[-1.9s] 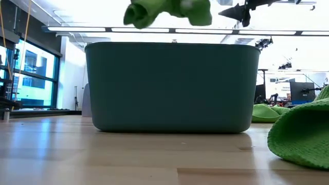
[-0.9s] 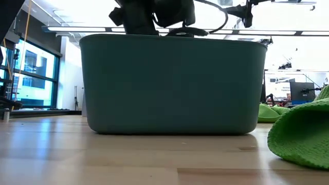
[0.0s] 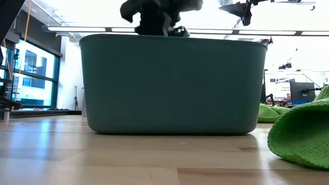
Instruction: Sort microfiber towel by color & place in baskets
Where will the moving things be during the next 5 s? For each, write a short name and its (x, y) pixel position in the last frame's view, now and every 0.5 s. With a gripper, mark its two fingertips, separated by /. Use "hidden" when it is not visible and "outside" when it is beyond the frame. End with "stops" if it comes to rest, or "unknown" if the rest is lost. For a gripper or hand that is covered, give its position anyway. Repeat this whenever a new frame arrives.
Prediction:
lime green microfiber towel: (261, 114) (261, 114) (261, 114) (261, 114) (261, 114) (261, 114) (261, 114) (261, 114) (259, 107) (249, 82) (231, 61)
robot's left gripper: (179, 60)/(168, 55) outside outside outside outside outside outside stops
robot's right gripper: outside/(218, 9) outside/(218, 8) outside/(218, 5) outside/(212, 6) outside/(203, 7) (229, 65)/(239, 65) (246, 98)/(257, 97) (249, 112)/(258, 110) (251, 101)/(251, 101) (237, 47)/(237, 47) (228, 12)/(228, 12)

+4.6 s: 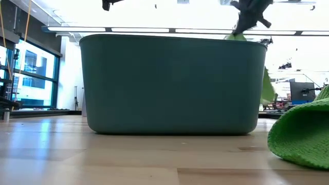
lime green microfiber towel: (247, 76) (227, 58) (206, 39) (192, 29) (186, 29) (187, 38) (193, 51) hidden hidden (194, 72) (194, 73)
robot's right gripper: (234, 36)/(234, 36) (227, 10)/(227, 10) outside outside outside (198, 0)/(198, 0) (163, 61)/(163, 61) (166, 117)/(166, 117) (160, 117)/(170, 120) (155, 76)/(178, 88) (180, 16)/(194, 32)

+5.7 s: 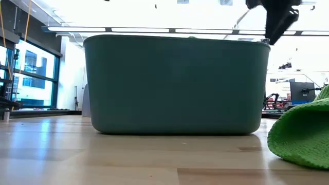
lime green microfiber towel: hidden hidden hidden hidden hidden hidden hidden hidden (113, 18) (189, 18) (174, 29)
robot's right gripper: (266, 38)/(271, 45) outside/(244, 9) outside/(234, 11) (232, 1)/(231, 22) (233, 3)/(232, 24) (232, 3)/(232, 24) (232, 7)/(231, 27) (232, 7)/(231, 27) (231, 6)/(231, 26) outside/(229, 17) outside/(234, 5)

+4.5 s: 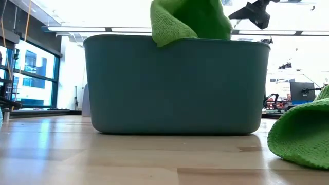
dark green plastic basket: (176, 85) (176, 85) (176, 85) (176, 85) (180, 85) (186, 85) stops
lime green microfiber towel: (189, 18) (174, 29) (173, 49) hidden hidden hidden hidden hidden hidden hidden hidden
robot's left gripper: outside outside (165, 32)/(165, 32) (176, 50)/(176, 50) (174, 98)/(174, 98) (186, 99)/(183, 99) (192, 93)/(176, 98) (198, 70)/(181, 74) (187, 52)/(171, 52) (162, 23)/(151, 17) outside
robot's right gripper: outside/(229, 17) outside/(234, 5) outside/(235, 7) outside/(234, 8) outside/(230, 12) outside/(230, 12) outside/(230, 12) outside/(230, 12) outside/(230, 12) outside/(228, 11) outside/(226, 10)

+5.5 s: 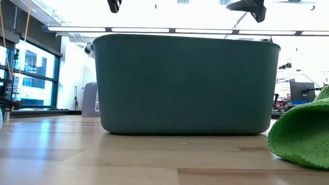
robot's right gripper: outside/(226, 8) outside/(225, 5) outside/(224, 4) outside outside outside outside outside outside outside outside

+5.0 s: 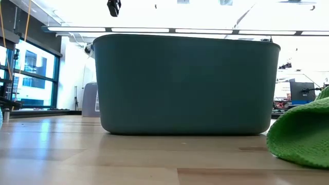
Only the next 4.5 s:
teal microfiber towel: hidden (159, 2) (170, 44) hidden hidden hidden hidden hidden hidden hidden
robot's right gripper: outside outside (177, 24)/(177, 24) (171, 63)/(171, 63) (165, 81)/(165, 81) (181, 107)/(181, 107) (175, 115)/(175, 115) (176, 116)/(176, 116) (167, 92)/(166, 93) (175, 74)/(174, 78)

